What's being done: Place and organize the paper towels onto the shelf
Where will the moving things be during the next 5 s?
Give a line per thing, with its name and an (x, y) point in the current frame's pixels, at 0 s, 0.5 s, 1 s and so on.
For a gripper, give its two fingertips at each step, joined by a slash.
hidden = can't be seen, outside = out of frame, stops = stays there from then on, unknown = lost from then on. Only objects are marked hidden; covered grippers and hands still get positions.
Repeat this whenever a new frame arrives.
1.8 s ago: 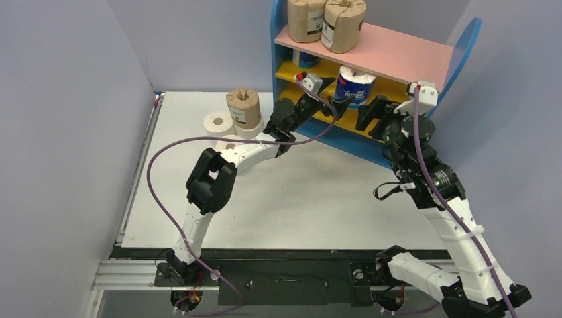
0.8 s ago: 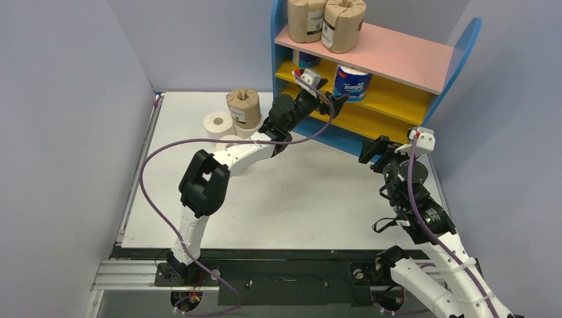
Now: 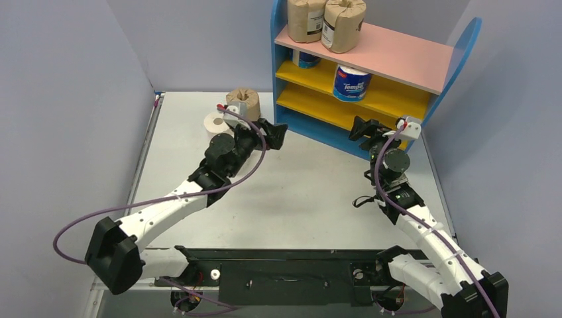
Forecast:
blue Tempo-wrapped roll: (352, 83) (352, 83) (352, 83) (349, 77) (344, 71) (340, 66) (338, 64) stops
robot's left gripper: (265, 121)/(287, 123) (240, 167)/(259, 170) (235, 179)/(254, 182) stops
robot's right gripper: (358, 116)/(376, 122) (352, 105)/(369, 110) (347, 96)/(362, 100) (344, 86)/(358, 91) (341, 75)/(354, 81) (339, 68)/(352, 75) (337, 65)/(350, 72) (336, 62)/(348, 70) (333, 62)/(345, 69) (335, 69)/(347, 77) (338, 97)/(353, 102)

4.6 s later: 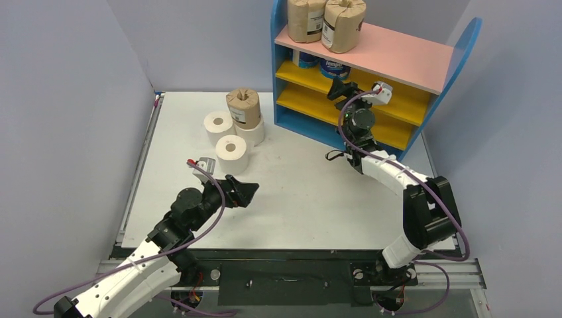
brown paper-wrapped roll: (243, 108) (243, 108) (243, 108) (243, 108) (243, 108) (243, 108) (244, 108) (244, 109) (245, 109) (246, 106) (261, 124)
robot's left gripper: (240, 181)/(258, 184) (234, 181)/(254, 181) (219, 174)/(241, 166) (200, 169)/(220, 154) (199, 152)/(217, 135) (215, 113)/(233, 97) (222, 102)/(240, 91) (227, 104)/(243, 97) (233, 103)/(242, 100) (233, 101)/(240, 99) (252, 109)/(259, 107)
robot's right gripper: (336, 78)/(350, 85) (327, 116)/(342, 118) (311, 165)/(331, 167) (318, 177)/(336, 182) (318, 180)/(335, 185) (318, 182)/(336, 185) (322, 182)/(340, 185) (323, 182)/(341, 186) (324, 183)/(342, 187) (327, 182)/(346, 186) (333, 177)/(352, 181)

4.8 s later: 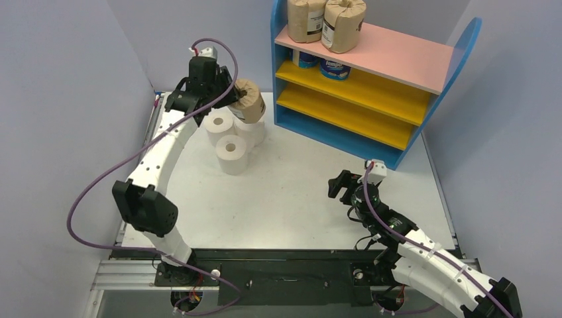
brown paper-wrapped roll: (247, 101) (289, 170) (299, 185) (298, 185) (298, 184) (298, 184) (299, 185) (312, 171) (338, 135) (370, 93) (383, 61)
robot's left gripper: (234, 96)/(240, 93) (281, 161)/(287, 161) (290, 176)/(297, 177) (285, 173)/(304, 175) (246, 163)/(269, 158) (241, 184)/(262, 178) (245, 183)/(266, 177) (245, 184)/(266, 178) (247, 184)/(268, 177) stops
robot's right gripper: (330, 181)/(348, 185) (338, 171)/(358, 175) (341, 175)/(361, 179) (330, 178)/(351, 181) (306, 173)/(326, 171) (302, 178)/(322, 177) (302, 180)/(312, 180) (313, 179)/(318, 179) (348, 133)/(353, 133) (384, 90)/(390, 92) (401, 53)/(406, 56)

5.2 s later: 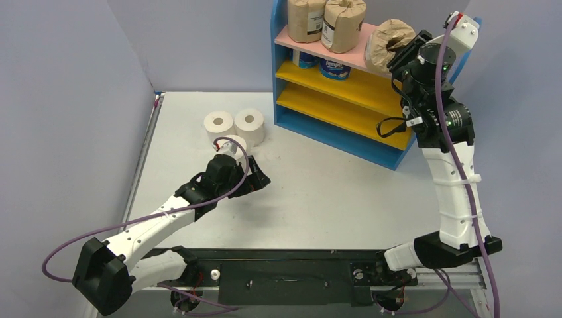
brown paper-wrapped roll: (390, 46) (391, 41) (388, 40) (387, 38) (385, 36) (384, 34) (383, 33) stops
robot's right gripper: (399, 49)/(404, 53) (401, 43)/(406, 47) (397, 43)/(402, 47) (397, 41)/(402, 46) (395, 38)/(403, 45) (393, 35)/(403, 44) (393, 32)/(405, 45) (391, 31)/(406, 45) (387, 29)/(405, 47) (388, 35)/(406, 51) (402, 43)/(414, 56)

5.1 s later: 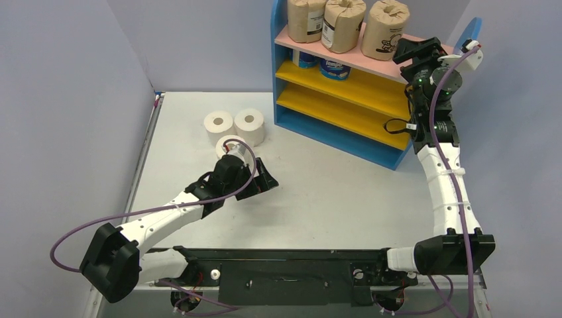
robot's left gripper: (259, 190)/(278, 183) (258, 190)/(278, 183) (258, 191)/(277, 184) (258, 191)/(277, 184) (258, 190)/(277, 184) (256, 188)/(275, 181) (251, 188)/(271, 181) (249, 187)/(269, 181) (248, 187)/(268, 181) (247, 186)/(268, 181) (235, 177)/(256, 169)
robot's right gripper: (402, 39)/(413, 52) (396, 38)/(406, 50) (392, 35)/(402, 47) (384, 34)/(394, 45) (385, 38)/(395, 49) (371, 42)/(377, 45) (325, 47)/(326, 47) (332, 35)/(335, 37) (335, 36)/(339, 38) (326, 56)/(334, 59) (312, 159)/(325, 160)

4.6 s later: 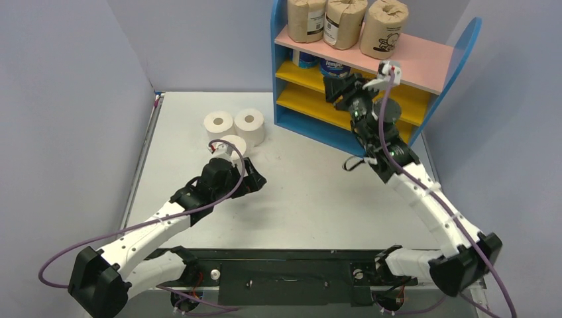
white unwrapped roll: (232, 155) (232, 155) (232, 155) (232, 155) (233, 155) (236, 155) (245, 158) (278, 175) (285, 174) stops
robot's left gripper: (245, 185)/(266, 180) (231, 172)/(253, 163) (205, 160)/(224, 145) (210, 163)/(228, 148) (212, 160)/(228, 147) (222, 158)/(233, 150) (232, 159)/(240, 153) (264, 171)/(273, 168) (272, 168)/(287, 164) (259, 157)/(282, 151) (221, 172)/(241, 160)
robot's right gripper: (326, 76)/(335, 78) (318, 167)/(334, 168) (319, 180)/(339, 184) (311, 186)/(329, 188) (311, 187)/(329, 188) (313, 186)/(331, 188) (317, 187)/(335, 189) (325, 181)/(344, 183) (330, 180)/(350, 182) (329, 172)/(350, 174) (295, 173)/(315, 168)

